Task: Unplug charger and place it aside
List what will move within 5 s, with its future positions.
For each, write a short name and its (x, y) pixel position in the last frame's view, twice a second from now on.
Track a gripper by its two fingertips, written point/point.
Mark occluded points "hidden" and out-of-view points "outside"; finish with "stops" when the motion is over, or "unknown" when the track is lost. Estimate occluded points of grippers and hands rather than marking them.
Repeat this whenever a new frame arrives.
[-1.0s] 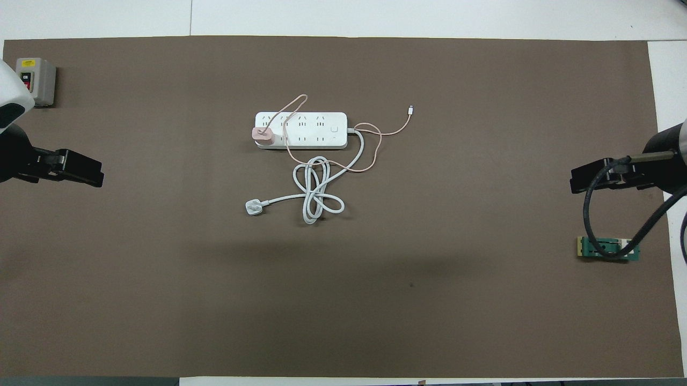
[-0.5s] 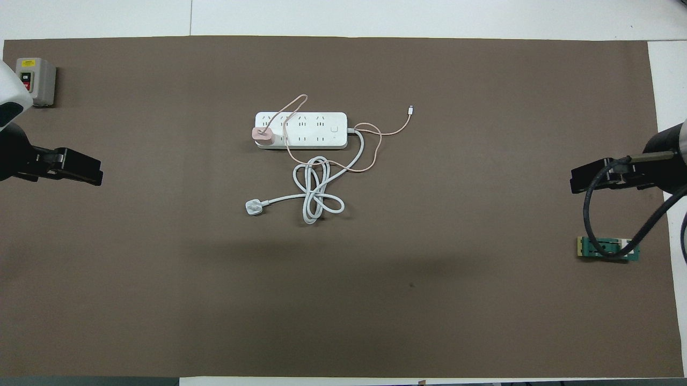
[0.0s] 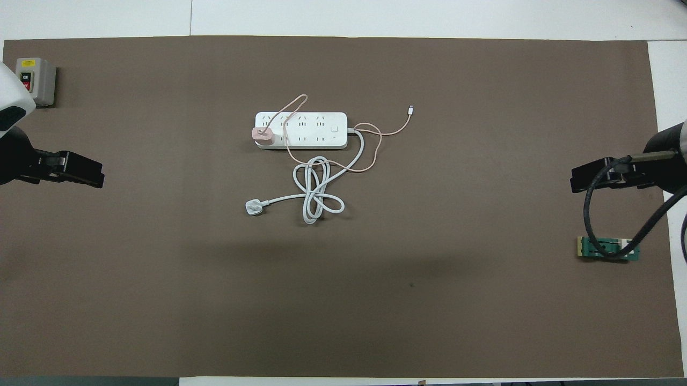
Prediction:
pink charger with cable: (262, 134) (262, 134) (262, 134) (262, 134) (262, 134) (262, 134) (262, 134) (262, 134) (262, 134) (263, 134) (220, 124)
robot's left gripper: (97, 180)/(37, 177) (90, 173)/(30, 181) (140, 149)/(97, 181) (181, 125)/(165, 166) (229, 110)/(226, 150) (250, 112)/(248, 150) (260, 118)/(258, 156) (262, 126)/(261, 147) (263, 131)/(263, 142) (263, 130)/(262, 142) (242, 120)/(240, 132)
robot's right gripper: (637, 181)/(576, 185) (617, 177)/(558, 172) (496, 171)/(457, 143) (416, 159)/(398, 117) (359, 154)/(352, 116) (343, 143)/(337, 108) (330, 148)/(323, 113) stops

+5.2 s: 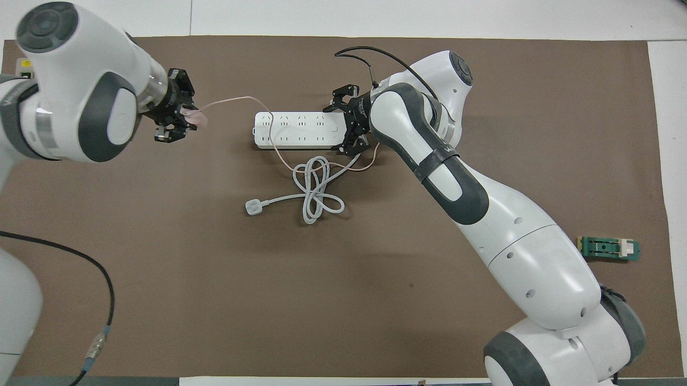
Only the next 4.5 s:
pink charger with cable: (194, 118) (91, 138) (84, 156) (112, 193) (117, 200) stops
robot's left gripper: (195, 113)/(192, 125) (95, 132)/(88, 144) (92, 151)/(81, 159) (104, 156)/(69, 168) (85, 153)/(37, 167) (78, 172)/(24, 181) (82, 172)/(28, 179) (77, 168)/(22, 172) stops
robot's right gripper: (333, 147)/(326, 113) (334, 146)/(326, 111) (362, 137)/(353, 96) (467, 147)/(436, 109) (593, 141)/(541, 139) (633, 170)/(574, 172) (631, 167)/(572, 168) (625, 167)/(566, 169) (618, 169)/(561, 169) (619, 170)/(562, 169)

